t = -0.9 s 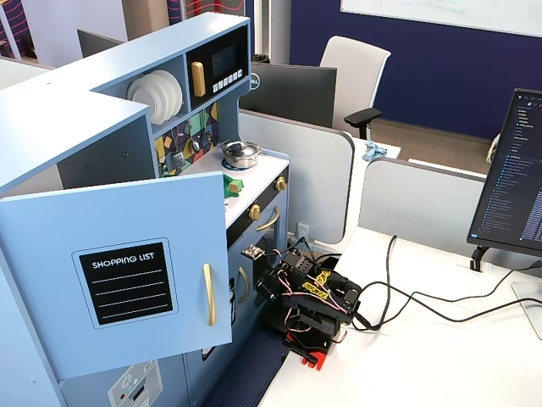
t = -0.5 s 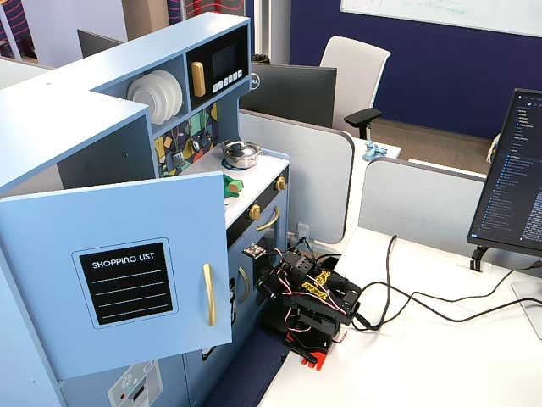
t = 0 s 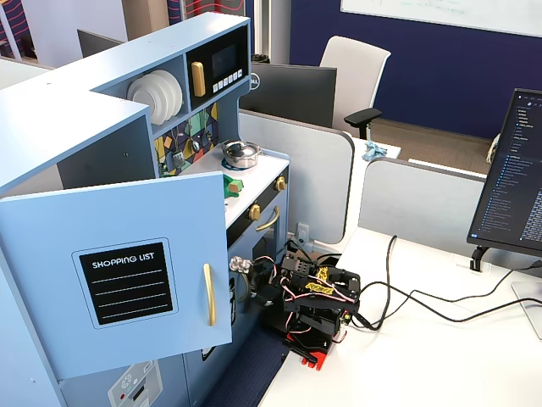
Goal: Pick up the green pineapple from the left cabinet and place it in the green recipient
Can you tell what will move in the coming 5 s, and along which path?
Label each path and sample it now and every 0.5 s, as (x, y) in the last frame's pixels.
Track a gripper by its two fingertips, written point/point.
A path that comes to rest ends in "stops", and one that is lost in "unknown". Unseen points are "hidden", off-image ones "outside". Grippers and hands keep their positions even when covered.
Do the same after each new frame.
green toy pineapple: hidden hidden hidden hidden hidden hidden hidden hidden hidden (218, 231) (208, 191)
black robot gripper: (241, 310)/(245, 313) (208, 297)/(211, 302) (195, 280)/(196, 289) (179, 276)/(181, 294) (166, 275)/(170, 295) (155, 275)/(160, 296) (152, 277)/(156, 296) (152, 281)/(154, 295) (160, 283)/(162, 295) (202, 244)/(202, 255) (201, 191)/(198, 201)

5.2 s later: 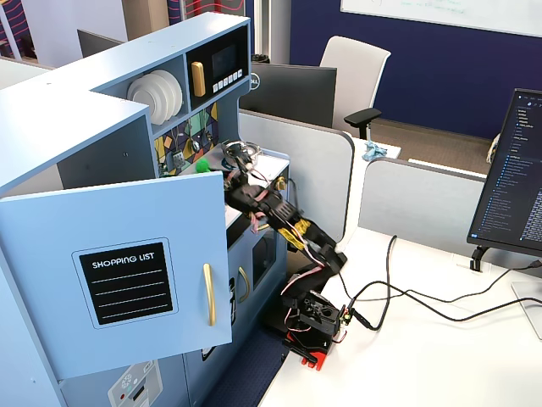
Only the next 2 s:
green toy pineapple: (203, 170) (179, 160) hidden hidden hidden
black robot gripper: (197, 171)/(193, 181) (172, 160)/(166, 169) (170, 159)/(160, 171) (188, 201)/(182, 212) (216, 273)/(217, 279)

